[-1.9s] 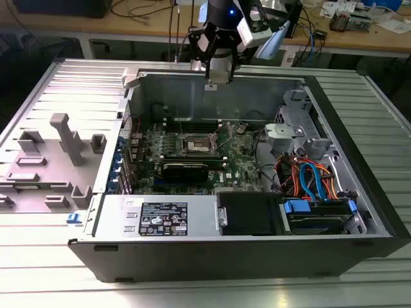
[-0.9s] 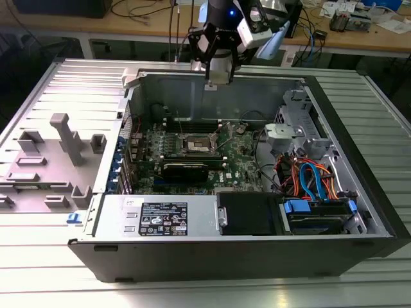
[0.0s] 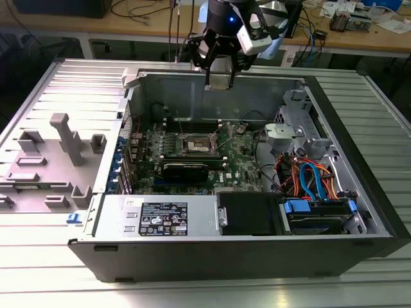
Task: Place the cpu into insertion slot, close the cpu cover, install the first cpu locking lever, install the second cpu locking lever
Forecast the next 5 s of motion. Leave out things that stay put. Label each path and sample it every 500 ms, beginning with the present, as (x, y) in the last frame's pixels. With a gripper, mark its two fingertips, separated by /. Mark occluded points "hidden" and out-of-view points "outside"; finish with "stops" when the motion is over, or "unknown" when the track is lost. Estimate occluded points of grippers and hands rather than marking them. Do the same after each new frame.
silver cpu chip: (219, 83) (219, 86) (219, 89) (218, 91) (218, 93) (218, 94) stops
gripper: (228, 84)/(208, 82) (228, 87)/(208, 86) (228, 90)/(208, 89) (228, 92)/(208, 91) (228, 94)/(208, 93) (227, 97)/(207, 95) stops

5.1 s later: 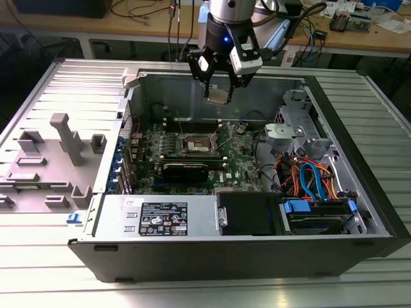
silver cpu chip: (218, 97) (218, 97) (218, 97) (218, 98) (218, 98) (218, 99) (218, 99) (219, 101) (219, 103) stops
gripper: (228, 99)/(208, 96) (228, 99)/(208, 96) (228, 100)/(208, 96) (228, 100)/(209, 96) (228, 101)/(209, 96) (228, 102)/(209, 96) (228, 102)/(210, 97) (228, 104)/(210, 98) (228, 105)/(211, 98) (228, 108)/(212, 100) (228, 110)/(213, 101)

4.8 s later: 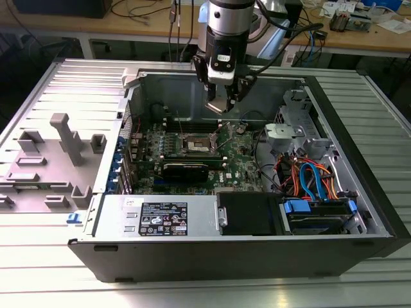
silver cpu chip: (219, 105) (219, 106) (219, 108) (219, 109) (219, 110) (219, 111) (219, 112) (218, 113) (217, 114) (216, 116) (215, 117)
gripper: (228, 109)/(212, 100) (228, 111)/(213, 102) (227, 113)/(214, 103) (227, 115)/(214, 104) (227, 116)/(215, 105) (227, 116)/(215, 105) (226, 117)/(215, 106) (225, 118)/(215, 106) (225, 120)/(215, 109) (223, 121)/(214, 110) (222, 123)/(214, 111)

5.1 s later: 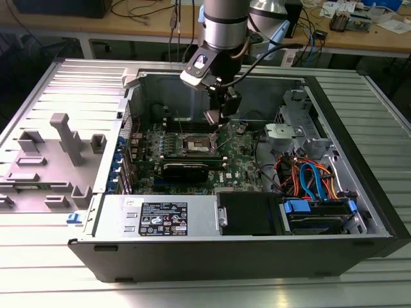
silver cpu chip: (215, 117) (214, 118) (213, 119) (213, 120) (213, 120) (213, 120) (213, 120) (213, 121) (211, 122) (210, 124) (208, 125)
gripper: (221, 123)/(214, 111) (219, 124)/(213, 112) (218, 126)/(213, 114) (218, 126)/(213, 114) (218, 126)/(213, 114) (218, 126)/(213, 114) (218, 126)/(213, 114) (218, 127)/(214, 114) (217, 128)/(213, 116) (215, 131)/(212, 118) (211, 133)/(209, 120)

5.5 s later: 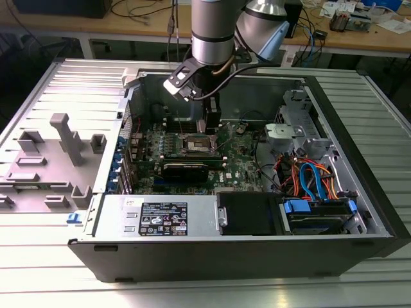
silver cpu chip: (205, 126) (205, 126) (204, 127) (203, 128) (203, 129) (202, 131) (201, 132) (201, 132) (200, 133) stops
gripper: (209, 133)/(207, 121) (209, 133)/(207, 121) (209, 133)/(207, 121) (208, 133)/(206, 121) (206, 136)/(205, 124) (205, 139)/(203, 126) (204, 139)/(203, 127) (204, 139)/(203, 127) (204, 139)/(203, 127) (204, 141)/(203, 129) (202, 143)/(201, 130)

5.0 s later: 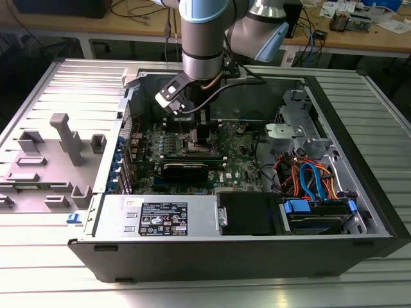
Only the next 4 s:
gripper: (202, 143)/(201, 130) (200, 145)/(199, 132) (199, 147)/(199, 135) (199, 149)/(199, 136) stops

